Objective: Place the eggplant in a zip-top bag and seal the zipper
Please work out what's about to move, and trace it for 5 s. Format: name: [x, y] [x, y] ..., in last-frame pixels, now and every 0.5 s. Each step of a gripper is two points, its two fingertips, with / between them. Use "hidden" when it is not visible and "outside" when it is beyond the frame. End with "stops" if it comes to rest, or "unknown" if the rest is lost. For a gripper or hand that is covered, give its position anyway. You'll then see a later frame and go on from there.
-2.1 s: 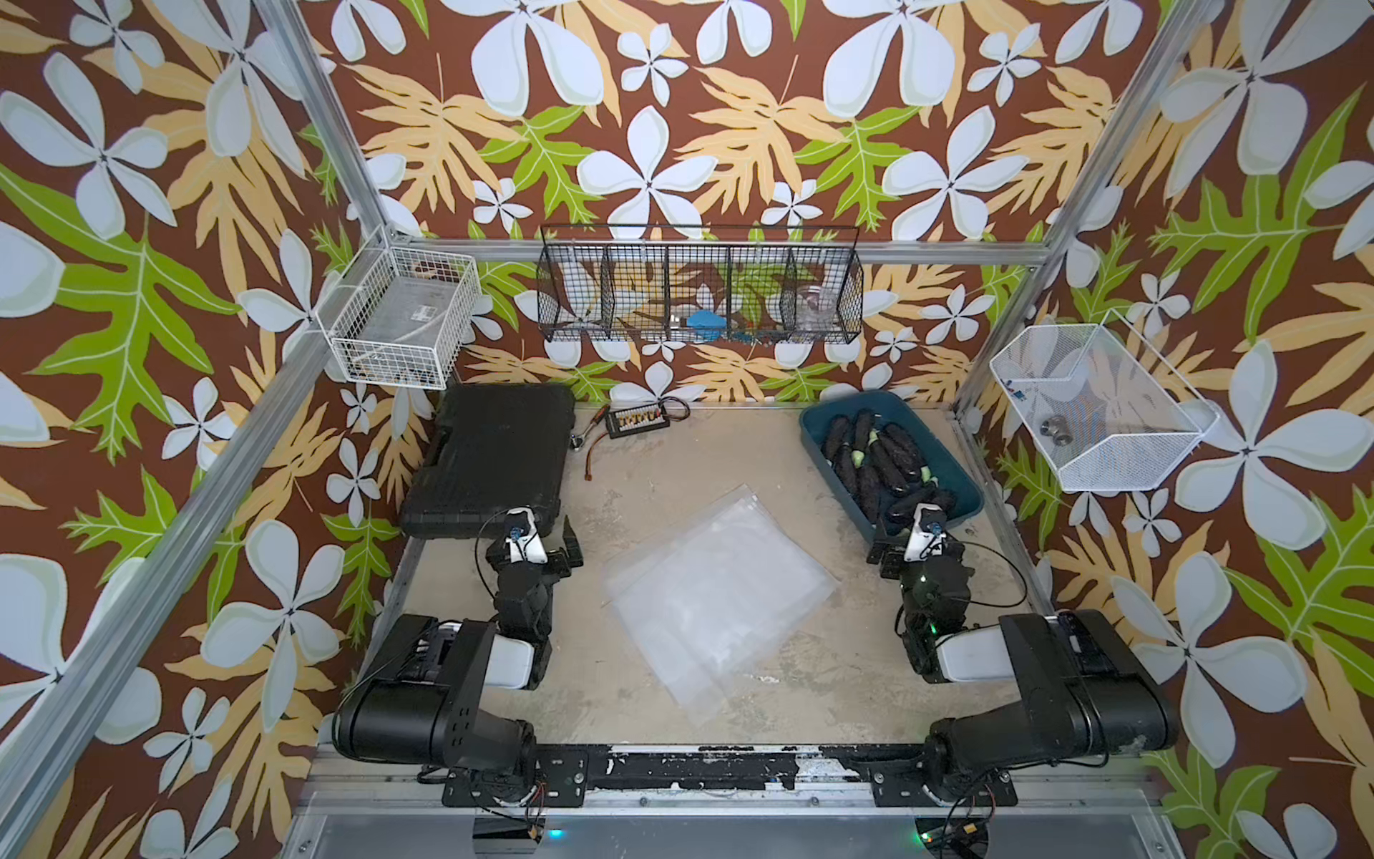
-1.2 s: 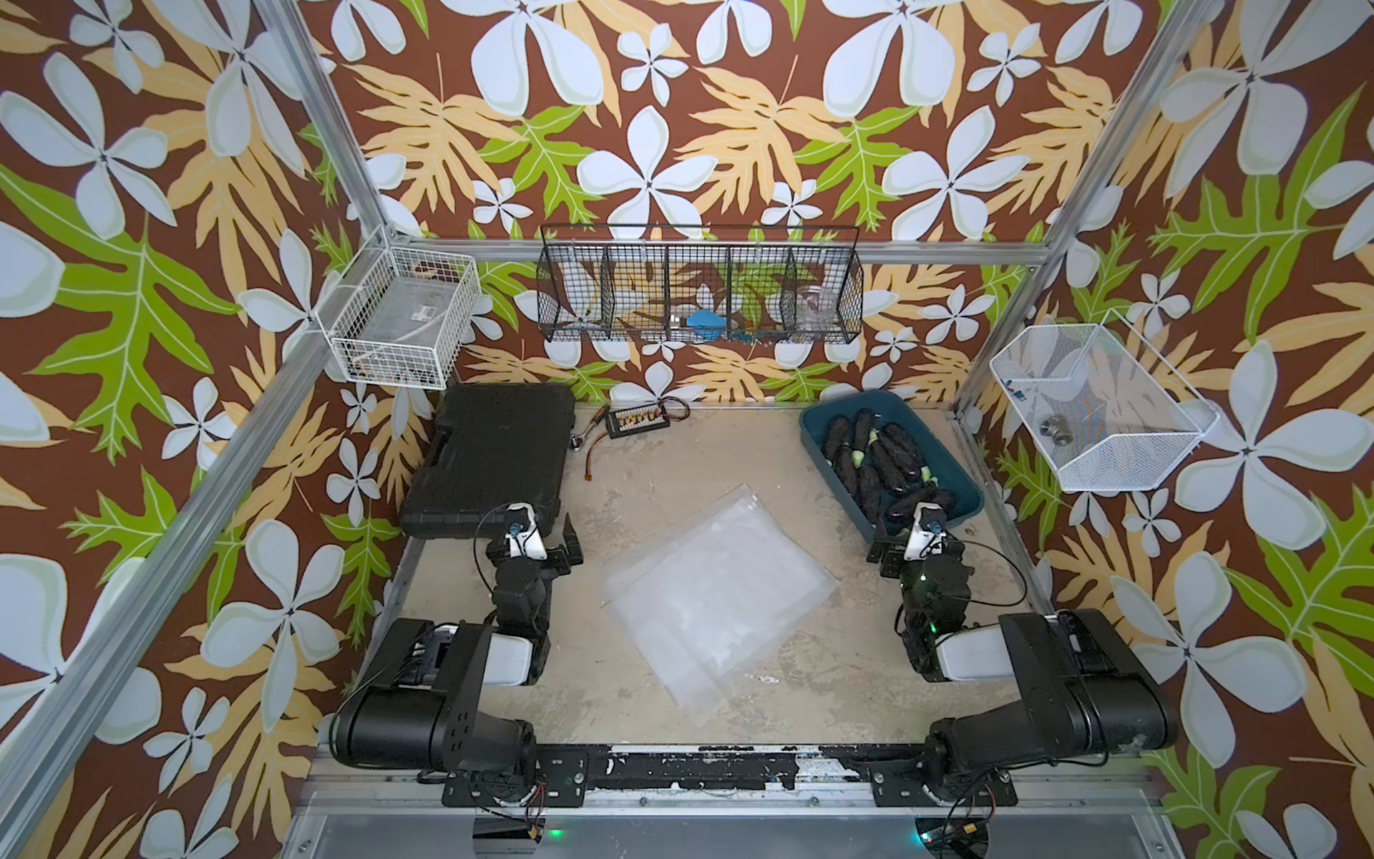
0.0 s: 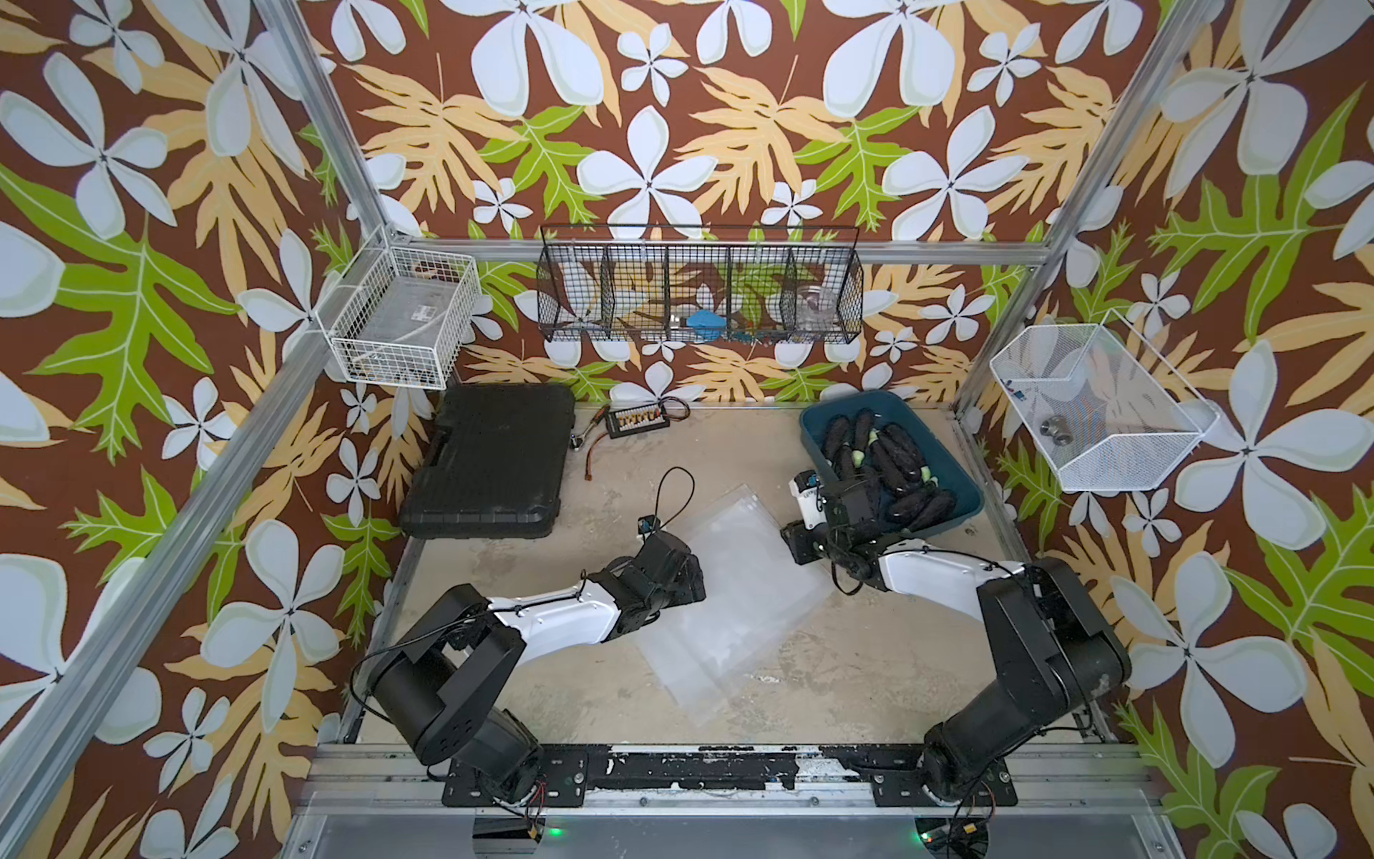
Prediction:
robot's left gripper: [660, 583]/[700, 575] [660, 588]/[699, 580] [660, 586]/[699, 579] [662, 584]/[702, 576] [703, 558]/[738, 542] [717, 564]/[738, 552] [733, 553]/[733, 552] stops
robot's right gripper: [782, 533]/[797, 528] [776, 537]/[788, 533] [779, 536]/[791, 532] [778, 542]/[778, 542] [763, 567]/[763, 567] [741, 565]/[741, 565] [736, 567]/[737, 566] [748, 575]/[763, 564] [750, 593]/[768, 580] stops

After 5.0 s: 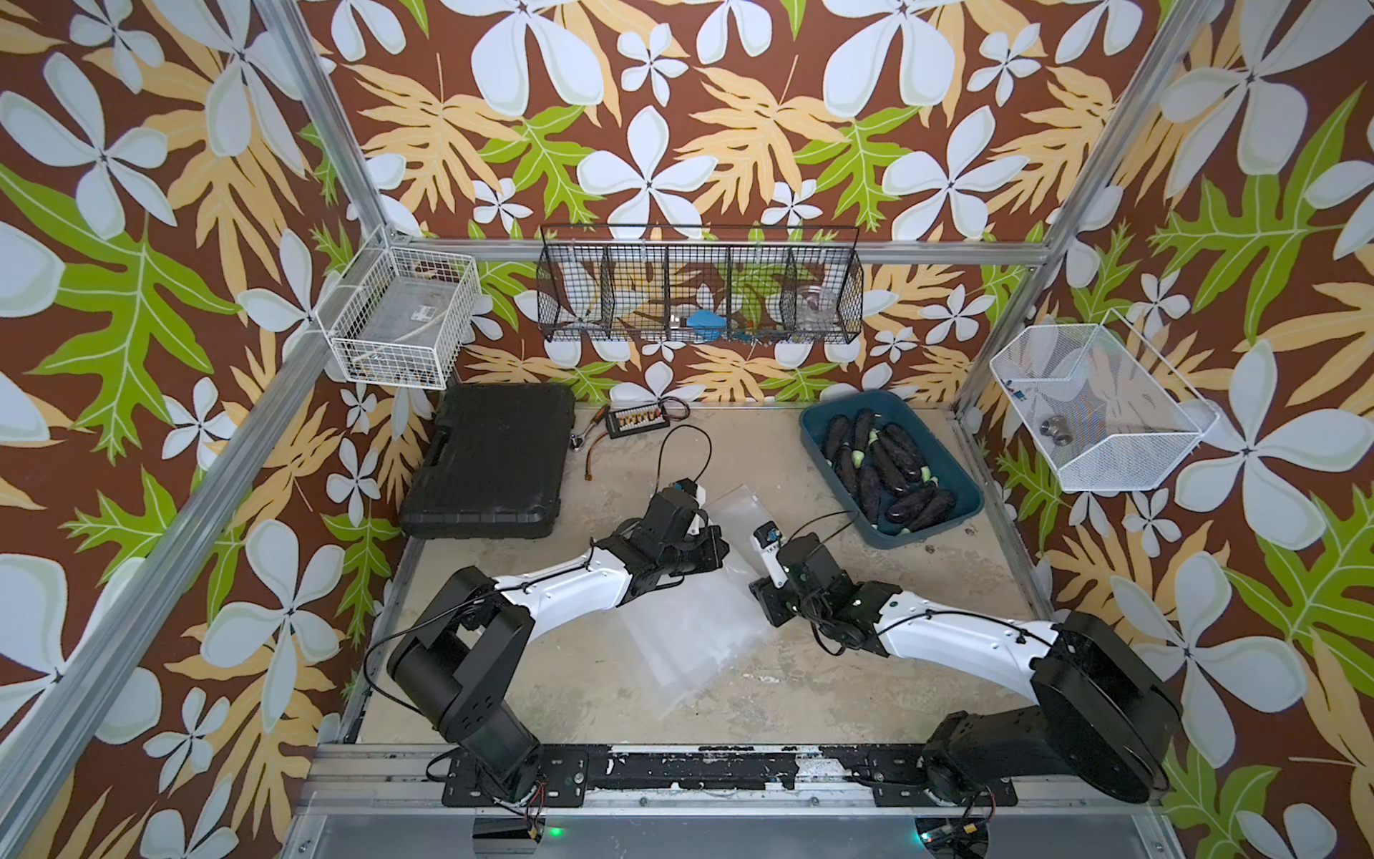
clear zip-top bag: [702, 597] [702, 600] [703, 601] [704, 599] [693, 595] [664, 595] [661, 599] [696, 599] [703, 599] stops
robot's left gripper: [727, 549]/[728, 549] [728, 551]/[728, 551] [714, 555]/[733, 550] [715, 564]/[734, 559] [719, 540]/[719, 540] [640, 515]/[640, 515] [665, 541]/[665, 541] [756, 537]/[756, 537] [764, 554]/[764, 554] stops
robot's right gripper: [752, 586]/[772, 575] [749, 557]/[758, 552] [750, 558]/[750, 558] [747, 555]/[747, 555] [729, 550]/[729, 550] [627, 542]/[627, 542] [687, 536]/[687, 536] [763, 556]/[763, 556] [793, 558]/[801, 560] [810, 489]/[833, 495] [861, 487]/[889, 496]

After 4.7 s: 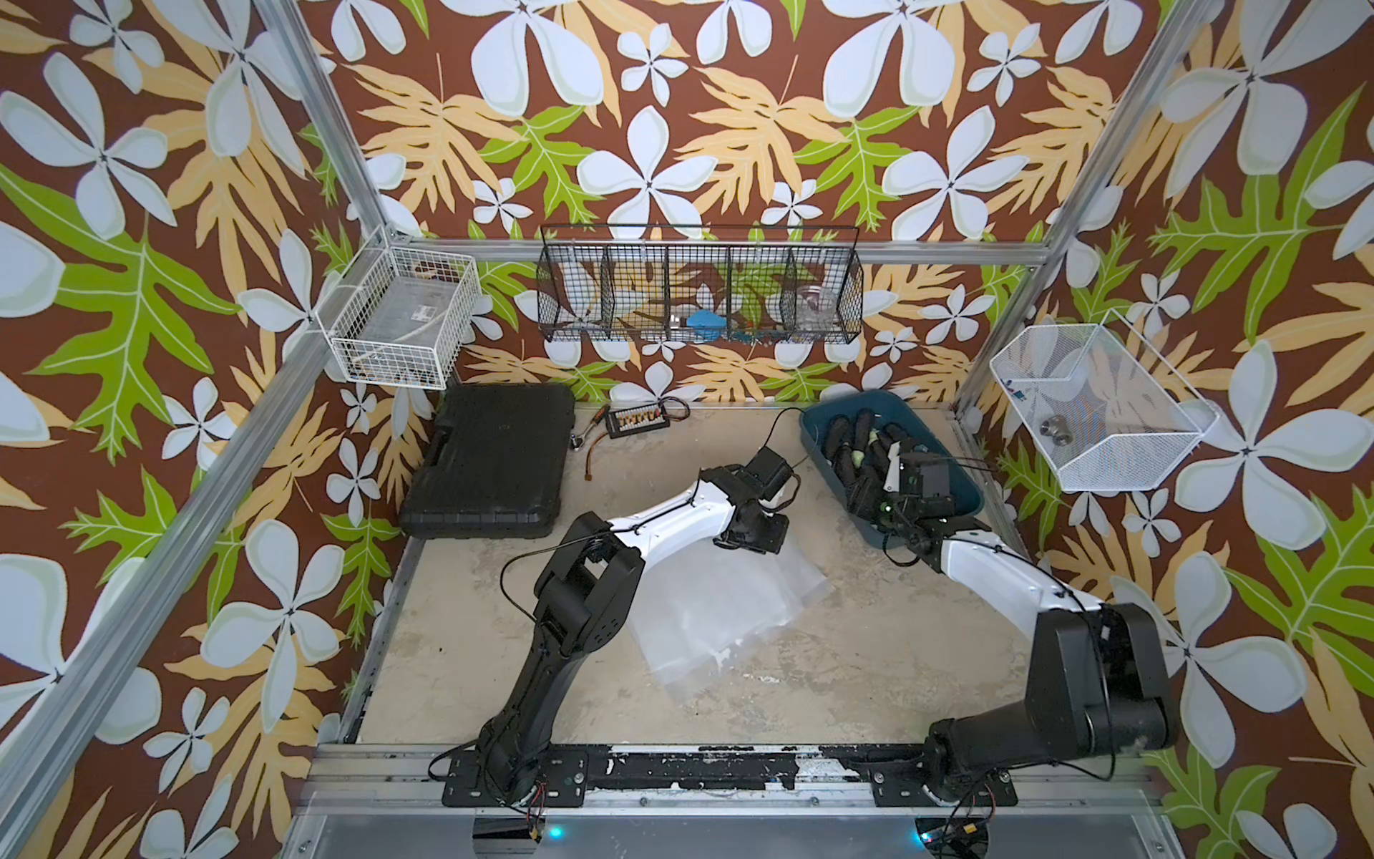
slender eggplant with green stem: [887, 468] [887, 468] [878, 472] [854, 503] [827, 541] [800, 579] [792, 573] [791, 571] [790, 569] [787, 565] [781, 560]
robot's right gripper: [848, 488]/[873, 498] [865, 488]/[890, 496] [869, 480]/[882, 484] [827, 501]/[840, 502] [790, 574]/[800, 573] [784, 585]/[795, 585] [780, 568]/[792, 569] [778, 537]/[800, 538] [796, 572]/[817, 570] [799, 591]/[809, 590] [792, 579]/[798, 578]

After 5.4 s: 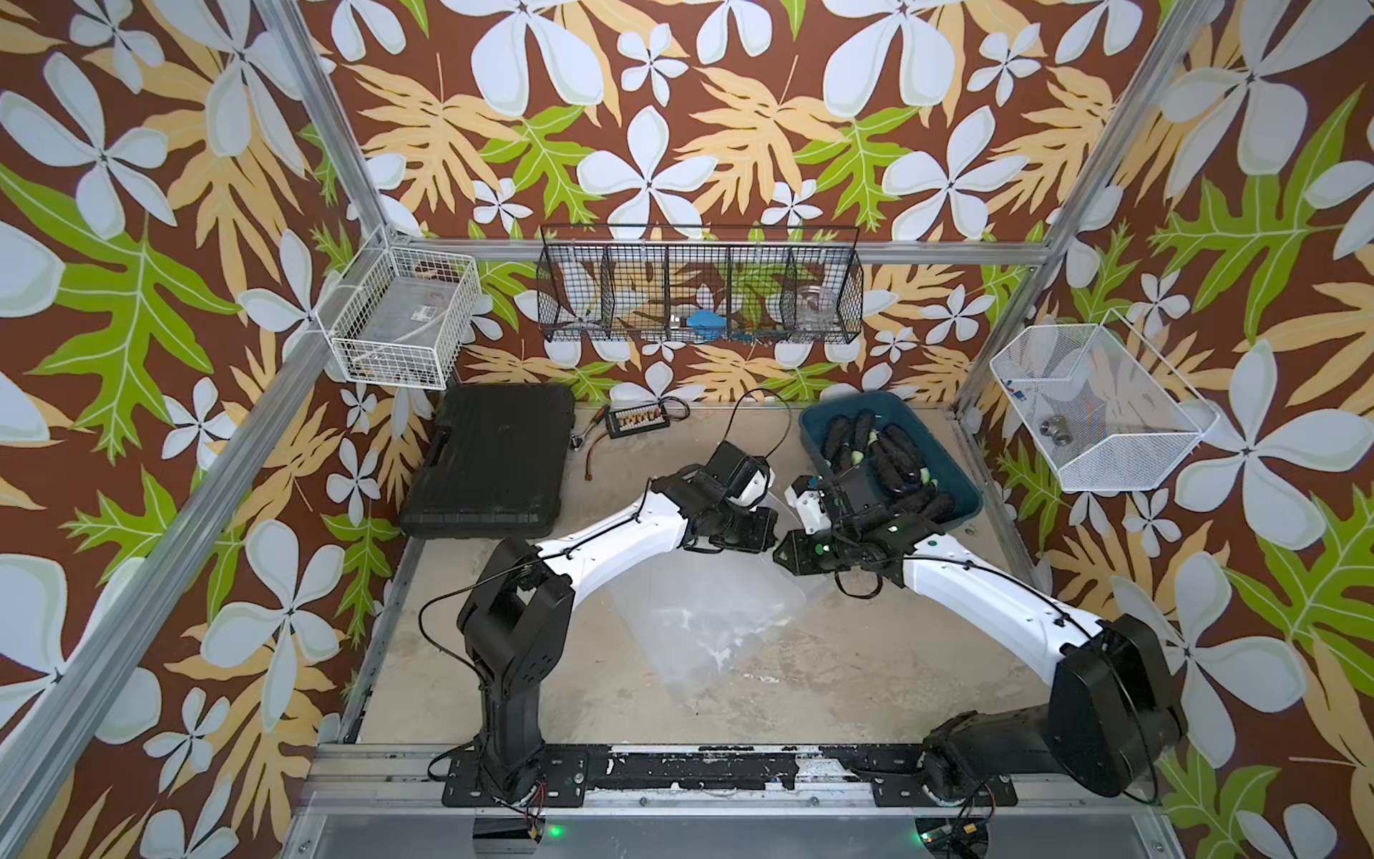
dark purple eggplant: hidden hidden hidden [854, 472] [853, 471] [852, 469] [851, 468] [852, 477] [863, 508] [859, 535] [816, 537]
teal plastic bin: [889, 466] [889, 466] [887, 467] [885, 468] [885, 468] [885, 468] [885, 468] [884, 470] [888, 484] [897, 500] [897, 500]
robot's right gripper: [773, 556]/[781, 556] [781, 522]/[804, 520] [857, 478]/[882, 486] [840, 475]/[860, 481] [837, 478]/[851, 483] [846, 474]/[855, 476] [844, 477]/[866, 482] [835, 483]/[854, 488] [854, 530]/[870, 534] [874, 530]/[891, 535] [812, 563]/[826, 562]

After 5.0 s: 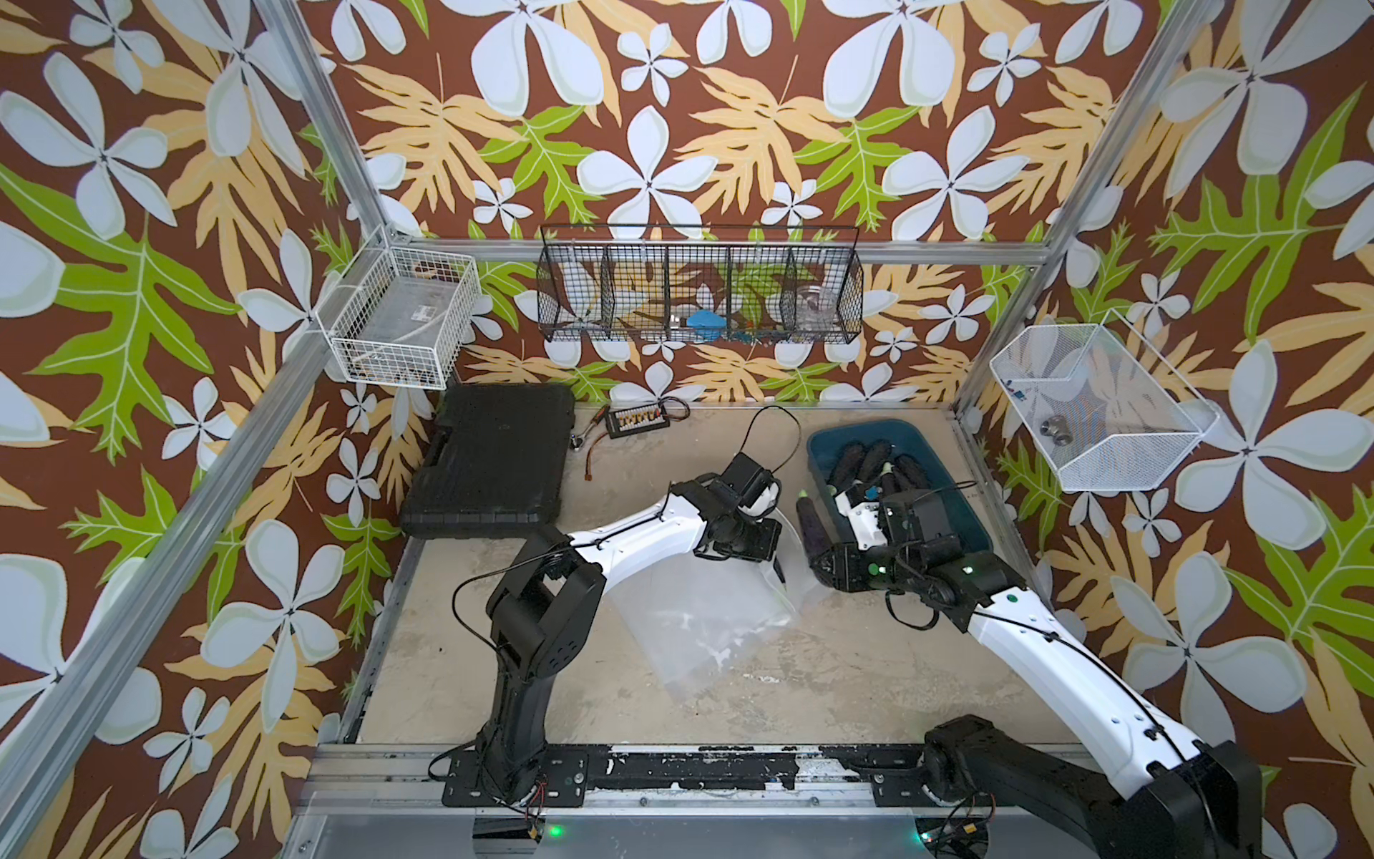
slender eggplant with green stem: [769, 565] [766, 565] [766, 564] [765, 563] [764, 563] [755, 565] [745, 570] [740, 570] [736, 566] stops
dark purple eggplant: [816, 537] [792, 571] [791, 562] [789, 553] [788, 543] [776, 544] [768, 554] [764, 557] [761, 553] stops
robot's right gripper: [812, 563]/[826, 562] [791, 590]/[804, 590] [778, 567]/[794, 567] [770, 557]/[794, 554] [783, 562]/[798, 560] [773, 570]/[789, 568] [759, 554]/[788, 549] [772, 572]/[781, 570] [764, 565]/[782, 562] [842, 505]/[870, 512] [875, 497]/[906, 503]

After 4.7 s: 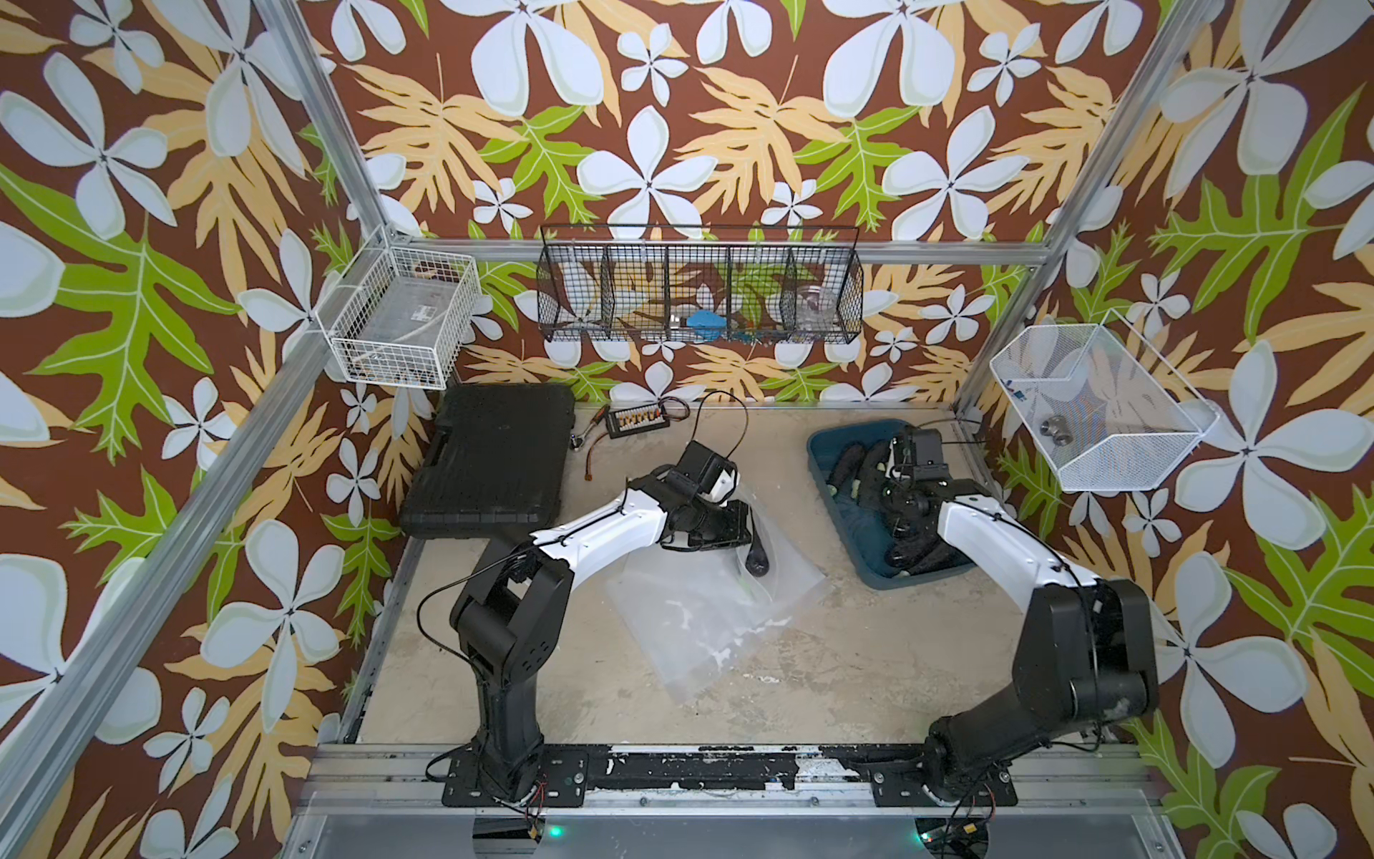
plump eggplant with green stem: hidden hidden [883, 498] [841, 529] [798, 561] [779, 571] [774, 562] [768, 551] [764, 548] [761, 540] [757, 531]
robot's right gripper: [861, 488]/[891, 496] [879, 501]/[910, 505] [882, 506]/[904, 508] [816, 492]/[835, 492] [774, 567]/[789, 564] [769, 587]/[784, 585] [762, 570]/[779, 568] [757, 555]/[784, 550] [773, 573]/[792, 570] [765, 559]/[773, 559] [747, 549]/[762, 548]

